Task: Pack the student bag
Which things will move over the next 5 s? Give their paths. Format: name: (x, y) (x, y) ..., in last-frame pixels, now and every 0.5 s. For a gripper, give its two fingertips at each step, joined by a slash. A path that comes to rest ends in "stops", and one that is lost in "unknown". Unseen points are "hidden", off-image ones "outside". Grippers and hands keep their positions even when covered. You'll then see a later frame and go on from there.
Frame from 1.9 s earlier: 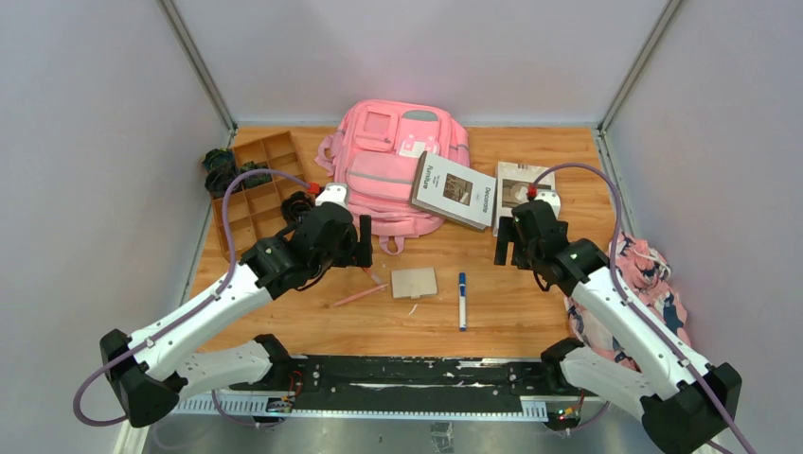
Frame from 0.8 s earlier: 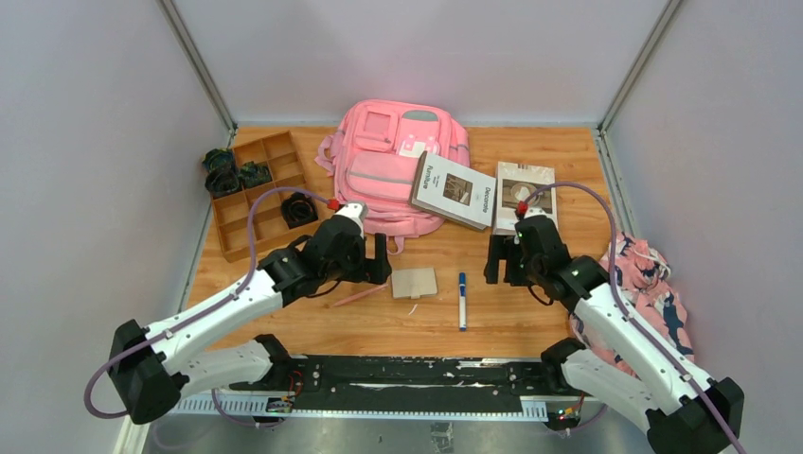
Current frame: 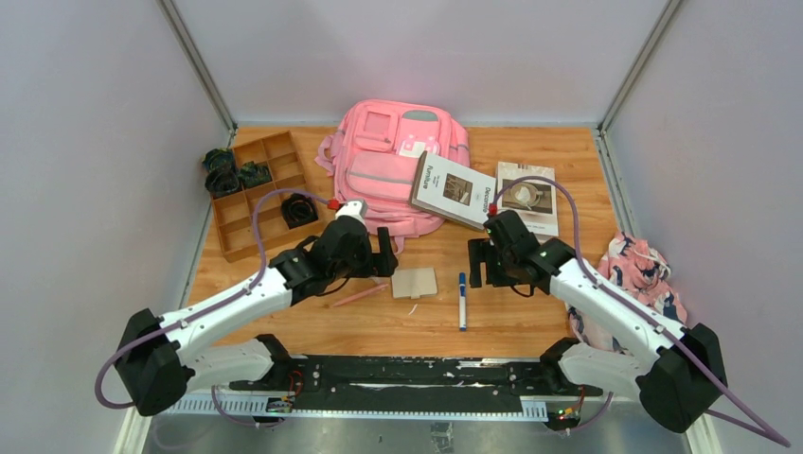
white Decorate Furniture book: (453, 191) (453, 191) (453, 191) (453, 191) (453, 191) (464, 195) (472, 201) stops
book with coffee cup cover: (526, 198) (526, 198) (526, 198) (526, 198) (526, 198) (534, 199) (542, 199) stops
robot's left gripper: (362, 260)/(396, 260) (351, 256)/(386, 257) (352, 242)/(383, 238) (370, 172)/(403, 167) (375, 184)/(407, 183) (400, 186)/(431, 192) (432, 208)/(462, 219) (383, 192)/(417, 190) (386, 201)/(415, 188) (377, 191)/(407, 178) (376, 205)/(402, 207)
robot's right gripper: (472, 280)/(503, 278) (480, 270)/(513, 275) (486, 270)/(519, 275) (485, 269)/(517, 274) (488, 268)/(521, 273) (488, 270)/(521, 275) stops

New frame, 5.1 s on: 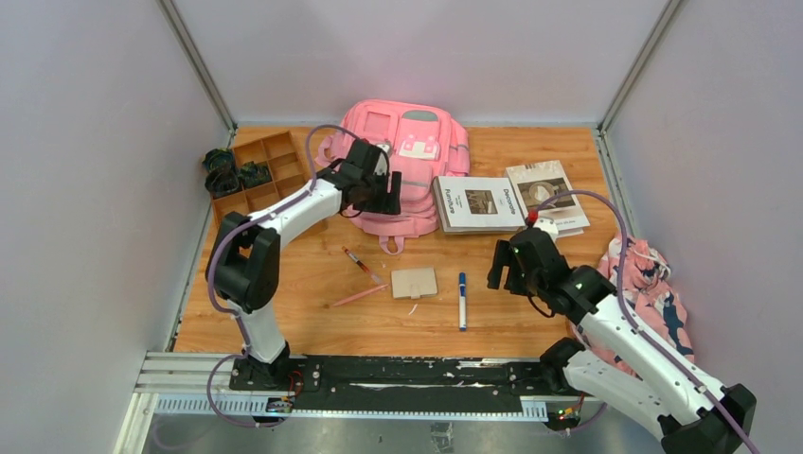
pink backpack: (395, 171) (397, 171) (398, 176) (399, 183) stops
white Decorate Furniture book: (477, 204) (479, 204) (485, 201) (493, 199) (499, 201) (501, 201) (499, 202) (493, 191) (436, 193) (419, 222) (412, 219)
book with coffee cup cover: (547, 198) (547, 198) (550, 197) (559, 196) (563, 196) stops
robot's left gripper: (377, 208)/(399, 210) (387, 214)/(387, 214) (388, 197)/(388, 197) (392, 194)/(392, 194) (396, 201)/(396, 201) (399, 201)/(399, 201) (392, 214)/(399, 215) (373, 199)/(402, 202) (366, 197)/(389, 196) (389, 218)/(396, 213) (392, 204)/(394, 201)
robot's right gripper: (490, 275)/(522, 280) (438, 243)/(464, 243) (414, 245)/(437, 246) (454, 236)/(482, 246) (494, 227)/(492, 256) (491, 214)/(481, 242) (489, 196)/(479, 216) (477, 199)/(473, 209) (433, 228)/(436, 230) (434, 260)/(432, 259) (423, 253)/(427, 255)

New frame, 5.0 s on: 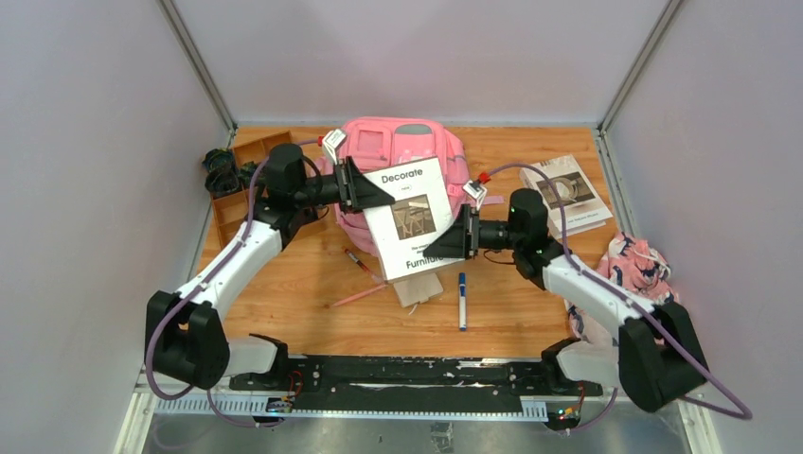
white Decorate Furniture book: (412, 218) (407, 191) (412, 193) (432, 202) (467, 216) (494, 230) (506, 236) (492, 237) (467, 240) (431, 226) (412, 197)
robot's left gripper: (392, 202)/(394, 200) (381, 181)/(383, 177) (388, 185)/(390, 180) (382, 190)/(398, 179) (367, 220)/(394, 233) (377, 226)/(395, 242) (380, 223)/(394, 235) (389, 235)/(389, 235) (395, 170)/(395, 170) (398, 157)/(398, 157) (403, 155)/(403, 155)
robot's right gripper: (424, 252)/(429, 254) (445, 222)/(447, 234) (433, 207)/(430, 219) (443, 214)/(442, 219) (513, 229)/(519, 234) (512, 245)/(522, 250) (514, 247)/(523, 253) (510, 248)/(519, 254) (486, 250)/(494, 255) (441, 239)/(445, 247) (423, 192)/(425, 202)

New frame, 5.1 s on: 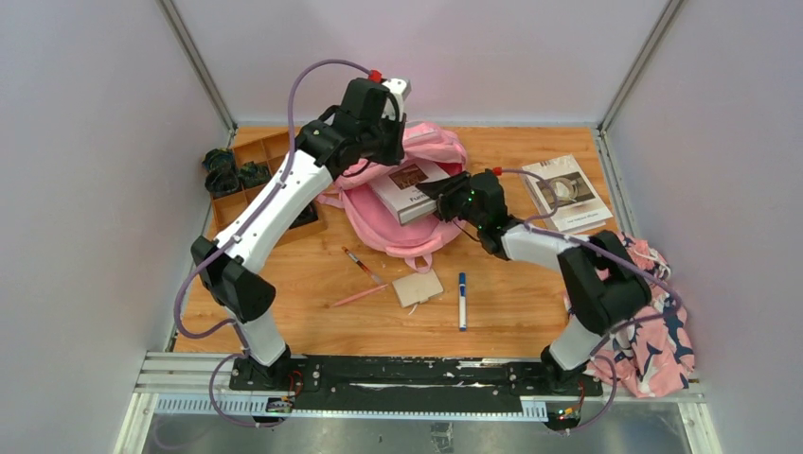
book with coffee cup cover: (566, 194) (566, 194) (566, 194) (566, 194) (564, 194) (563, 194) (563, 194) (560, 190) (555, 194) (548, 201) (540, 188)
robot's left gripper: (404, 154)/(404, 154) (401, 168)/(401, 168) (395, 171)/(395, 171) (388, 171)/(388, 171) (378, 176)/(398, 180) (380, 172)/(402, 178) (386, 181)/(407, 188) (390, 188)/(410, 194) (394, 190)/(413, 196) (410, 198)/(430, 201) (428, 207)/(450, 206)
robot's right gripper: (418, 185)/(420, 195) (405, 163)/(411, 186) (402, 182)/(411, 209) (418, 222)/(440, 238) (538, 219)/(564, 245) (558, 219)/(572, 247) (558, 216)/(566, 238) (558, 218)/(559, 223) (553, 227)/(553, 227) (547, 220)/(547, 220) (540, 214)/(540, 214)

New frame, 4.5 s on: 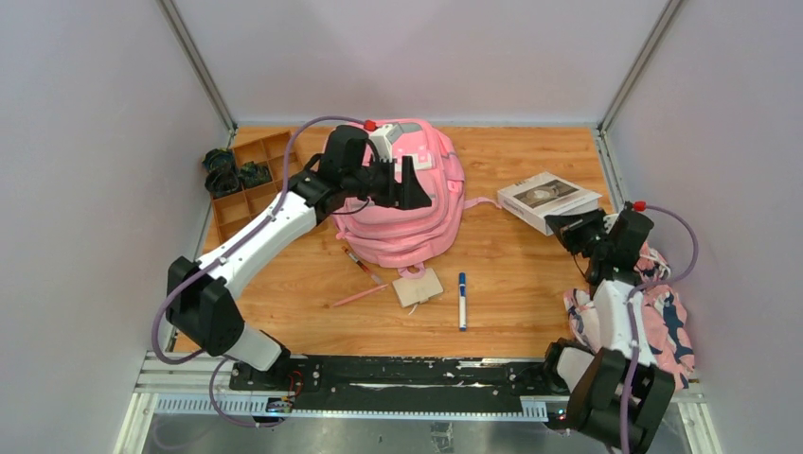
book with coffee cup cover: (550, 202) (539, 187) (524, 173) (500, 161) (487, 156) (478, 159) (463, 165) (454, 171) (451, 181) (458, 190) (465, 198)
robot's left gripper: (411, 199)/(431, 202) (428, 207)/(451, 206) (425, 196)/(449, 187) (421, 190)/(430, 171) (425, 185)/(422, 164) (433, 179)/(428, 157) (434, 174)/(428, 152) (432, 169)/(430, 159) (425, 178)/(423, 170) (426, 184)/(425, 177) (422, 193)/(424, 178)
robot's right gripper: (547, 218)/(547, 218) (539, 214)/(539, 214) (529, 190)/(529, 190) (509, 184)/(509, 184) (504, 183)/(504, 183) (495, 184)/(495, 184) (483, 202)/(483, 202) (475, 218)/(477, 224) (474, 225)/(478, 233) (470, 204)/(469, 211) (471, 210)/(471, 216)

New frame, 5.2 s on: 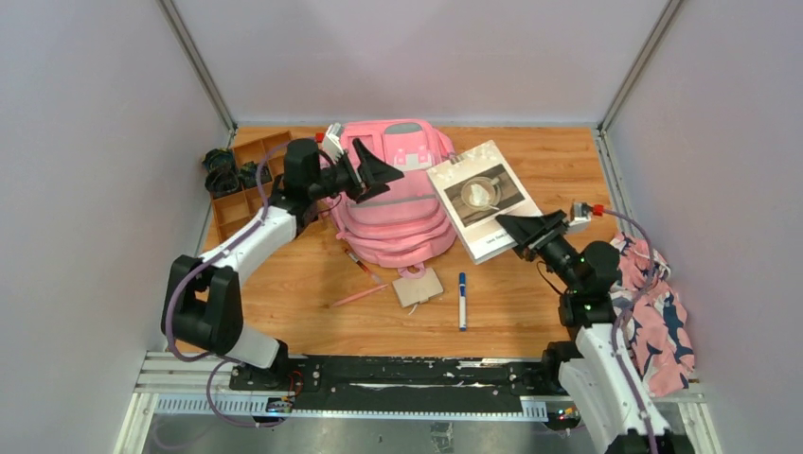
white Decorate Furniture book: hidden hidden hidden hidden hidden (399, 189) (400, 189) (400, 195) (400, 201) stops
book with coffee cup cover: (484, 201) (497, 219) (504, 229) (504, 229) (506, 236) (484, 243) (445, 238) (425, 209) (403, 198) (398, 203) (402, 206)
robot's left gripper: (390, 188)/(404, 174) (383, 222)/(408, 244) (385, 237)/(402, 257) (388, 232)/(400, 247) (399, 230)/(399, 230) (389, 171)/(389, 171) (394, 165)/(394, 165) (394, 165)/(394, 165) (398, 169)/(398, 169) stops
robot's right gripper: (497, 216)/(497, 223) (512, 238)/(515, 248) (514, 238)/(516, 248) (513, 239)/(516, 249) (513, 243)/(516, 254) (504, 252)/(507, 261) (457, 245)/(461, 254) (437, 203)/(440, 214) (405, 182)/(408, 194) (401, 190)/(412, 216) (413, 217)/(432, 239)

